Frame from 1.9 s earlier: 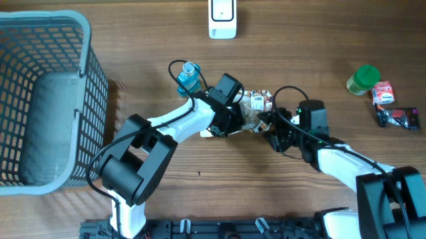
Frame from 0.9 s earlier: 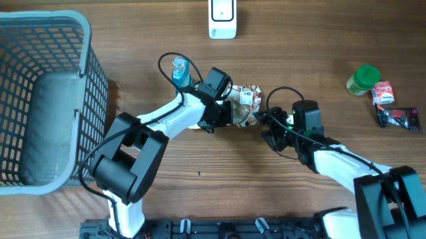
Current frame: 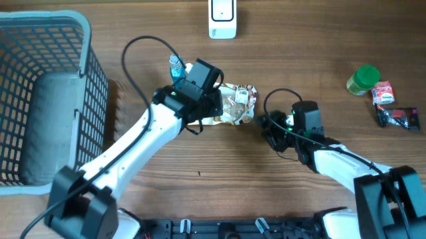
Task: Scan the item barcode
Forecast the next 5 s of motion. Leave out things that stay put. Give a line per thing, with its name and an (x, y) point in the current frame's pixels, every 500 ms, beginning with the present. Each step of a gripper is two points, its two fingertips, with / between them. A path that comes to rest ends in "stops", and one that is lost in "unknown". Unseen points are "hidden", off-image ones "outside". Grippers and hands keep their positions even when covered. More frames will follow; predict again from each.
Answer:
cream and brown snack pouch: (221, 105) (221, 105) (220, 103) (220, 101) (228, 111) (241, 125) (247, 128) stops
robot's left gripper: (211, 103)/(211, 103) (194, 99)/(195, 99) (187, 101)/(189, 100) (181, 105)/(190, 101) (179, 108)/(200, 100) (191, 109)/(224, 99) (220, 115)/(220, 115) (220, 132)/(220, 132) (225, 133)/(225, 133) stops
robot's right gripper: (255, 118)/(263, 134) (239, 110)/(249, 132) (230, 103)/(235, 120) (237, 116)/(237, 117) (248, 118)/(248, 119) (267, 141)/(267, 142) (268, 140)/(269, 140) (268, 139)/(269, 140) (268, 139)/(269, 139) (264, 122)/(283, 142) (260, 122)/(268, 131)

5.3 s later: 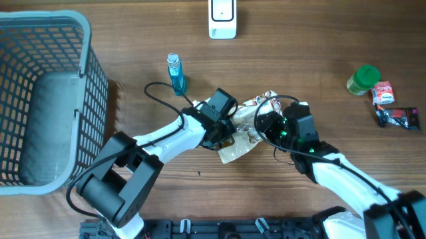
cream and brown snack pouch: (248, 126) (247, 125) (248, 123) (250, 118) (252, 115) (251, 112) (249, 107) (246, 101) (245, 100) (244, 98) (228, 63)
robot's left gripper: (226, 134)/(226, 134) (226, 134)/(226, 134) (222, 135)/(232, 129) (216, 134)/(234, 124) (212, 132)/(232, 121) (207, 132)/(233, 118) (202, 129)/(228, 114) (196, 126)/(220, 109) stops
robot's right gripper: (258, 117)/(269, 128) (262, 123)/(268, 128) (260, 118)/(266, 121) (258, 121)/(260, 121) (264, 122)/(264, 122) (261, 123)/(261, 123) (265, 117)/(265, 117) (263, 115)/(263, 115) (267, 115)/(267, 115) (268, 115)/(268, 115) (262, 64)/(262, 64)

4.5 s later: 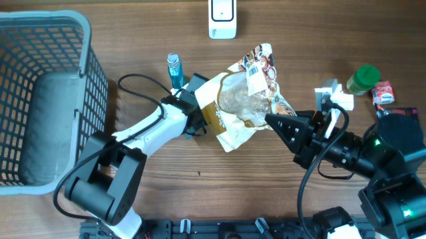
cream and brown snack pouch: (244, 98) (227, 61) (242, 25) (280, 42) (256, 96) (256, 96) (254, 97) (252, 98) (243, 104) stops
robot's left gripper: (195, 125)/(219, 109) (194, 125)/(219, 109) (194, 125)/(218, 109) (194, 125)/(218, 108) (194, 125)/(218, 108) (194, 125)/(218, 108) (194, 125)/(218, 108) (194, 125)/(218, 108) (194, 125)/(218, 109) (196, 125)/(220, 108) (203, 121)/(227, 106)
robot's right gripper: (268, 115)/(268, 115) (261, 61)/(261, 61) (264, 1)/(264, 1) outside (286, 18)/(288, 17) (293, 63)/(314, 77) (283, 79)/(296, 93) (262, 70)/(272, 81) (258, 89)/(262, 94) (258, 91)/(262, 95) (256, 98)/(260, 103)

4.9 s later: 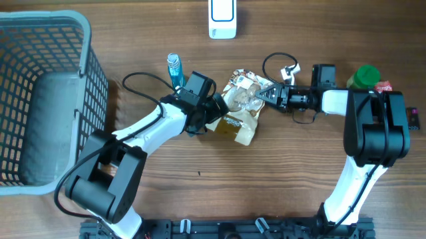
cream and brown snack pouch: (241, 106) (248, 104) (253, 100) (253, 94) (254, 91) (261, 88) (269, 77) (270, 44) (262, 12) (254, 3) (242, 3)
robot's left gripper: (201, 123)/(226, 108) (218, 115)/(219, 115) (222, 114)/(222, 114) (223, 114)/(223, 114) (218, 116)/(242, 101) (212, 121)/(236, 106) (210, 114)/(238, 100) (186, 96)/(216, 80) (151, 91)/(183, 71) (144, 96)/(177, 77) (144, 96)/(177, 77)
robot's right gripper: (256, 97)/(260, 101) (256, 101)/(259, 106) (256, 102)/(258, 106) (249, 96)/(249, 96) (250, 93)/(250, 93) (265, 84)/(265, 84) (269, 83)/(269, 83) (271, 42)/(271, 42) outside outside (239, 8)/(239, 7)

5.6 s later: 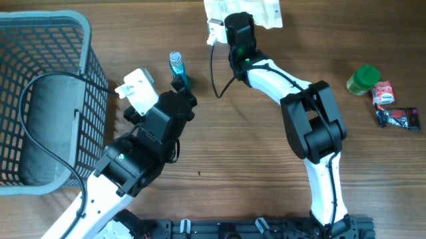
cream and brown snack pouch: (243, 6) (245, 8) (258, 5) (381, 10) (386, 109) (389, 145) stops
robot's left gripper: (144, 96)/(177, 77) (144, 96)/(177, 77) (144, 96)/(177, 77) (144, 96)/(177, 77) (144, 96)/(177, 77) (144, 96)/(177, 77) (143, 99)/(176, 79) (135, 116)/(165, 92) (155, 84)/(190, 78) (155, 70)/(188, 62) (167, 69)/(182, 65)
robot's right gripper: (243, 14)/(243, 14) (244, 14)/(244, 13) (259, 1)/(259, 1) (373, 41)/(374, 41) (405, 106)/(405, 106) (382, 105)/(408, 129) (337, 44)/(371, 61) (319, 46)/(355, 59) stops

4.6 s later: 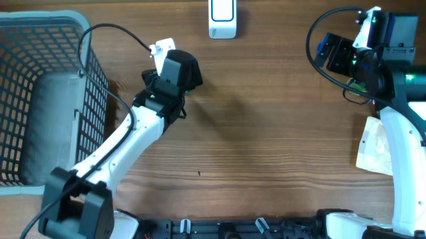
blue mouthwash bottle: (179, 73) hidden hidden (179, 73) (180, 74) (194, 92) (222, 140) (227, 149) (219, 134) (223, 134) (225, 135)
robot's left gripper: (157, 71)/(190, 64) (168, 68)/(182, 65) (163, 68)/(179, 64) (164, 63)/(178, 60) (167, 63)/(173, 61) (180, 76)/(186, 75) (222, 127)/(227, 130) (229, 139)/(232, 144) (216, 122)/(220, 127) (218, 121)/(222, 127) (220, 122)/(224, 129)
robot's right gripper: (319, 47)/(356, 58) (319, 47)/(356, 58) (319, 47)/(356, 58) (319, 47)/(356, 58) (319, 47)/(355, 58) (320, 47)/(355, 58) (320, 47)/(355, 58) (318, 58)/(354, 68) stops

